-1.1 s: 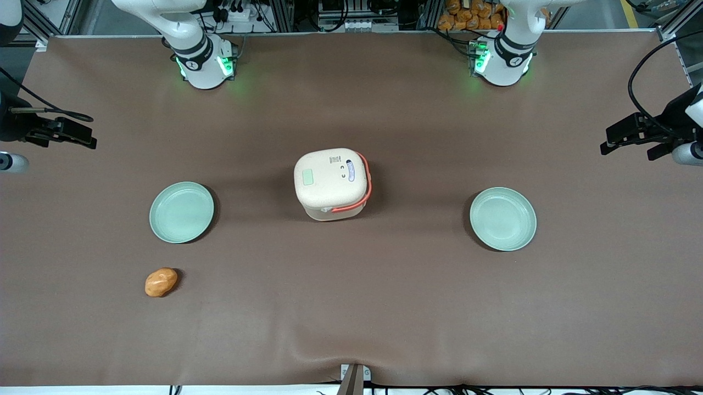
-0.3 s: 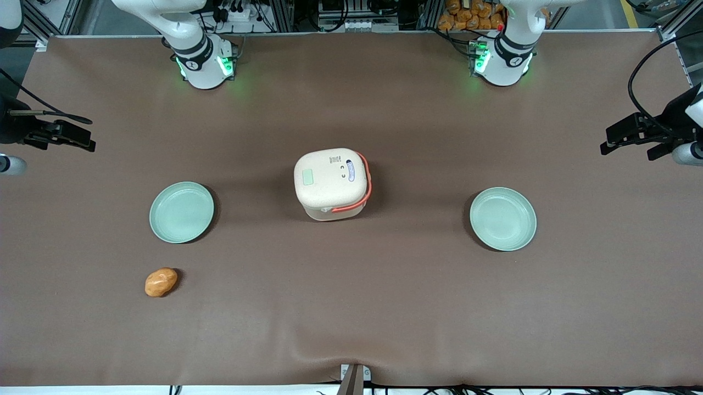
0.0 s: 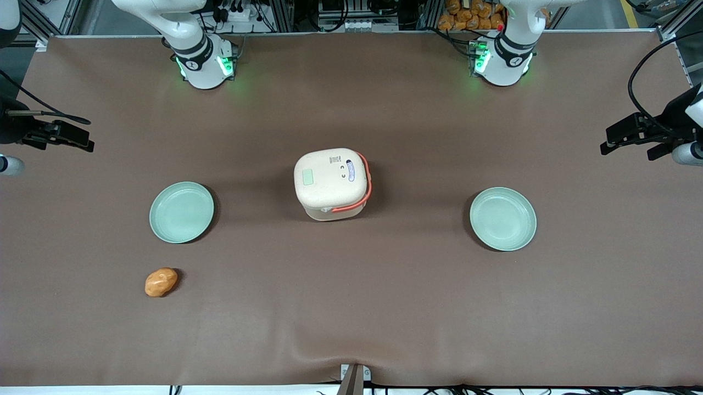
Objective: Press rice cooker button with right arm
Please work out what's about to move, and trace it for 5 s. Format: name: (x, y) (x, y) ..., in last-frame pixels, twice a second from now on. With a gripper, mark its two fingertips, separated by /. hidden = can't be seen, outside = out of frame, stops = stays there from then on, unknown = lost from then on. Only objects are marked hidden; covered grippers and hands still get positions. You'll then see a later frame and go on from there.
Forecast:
gripper: (47, 146)/(91, 148) (59, 147)/(101, 147) (62, 149)/(103, 149) (107, 153)/(148, 147) (207, 162)/(216, 158) (268, 170)/(269, 170) (297, 174)/(297, 174) (307, 173)/(307, 173) stops

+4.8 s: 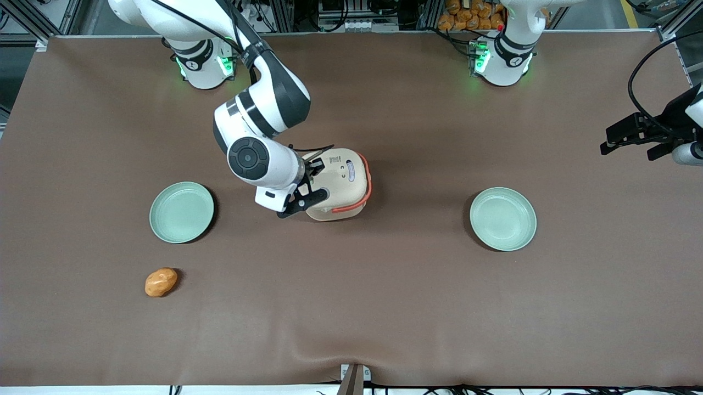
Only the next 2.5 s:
white rice cooker lid: (331, 178) (331, 174) (351, 162) (359, 157) stops
gripper: (310, 177)/(310, 177) (304, 170)/(305, 170) (276, 170)/(294, 162) (225, 171)/(258, 157) (129, 163)/(169, 155) (67, 156)/(111, 152)

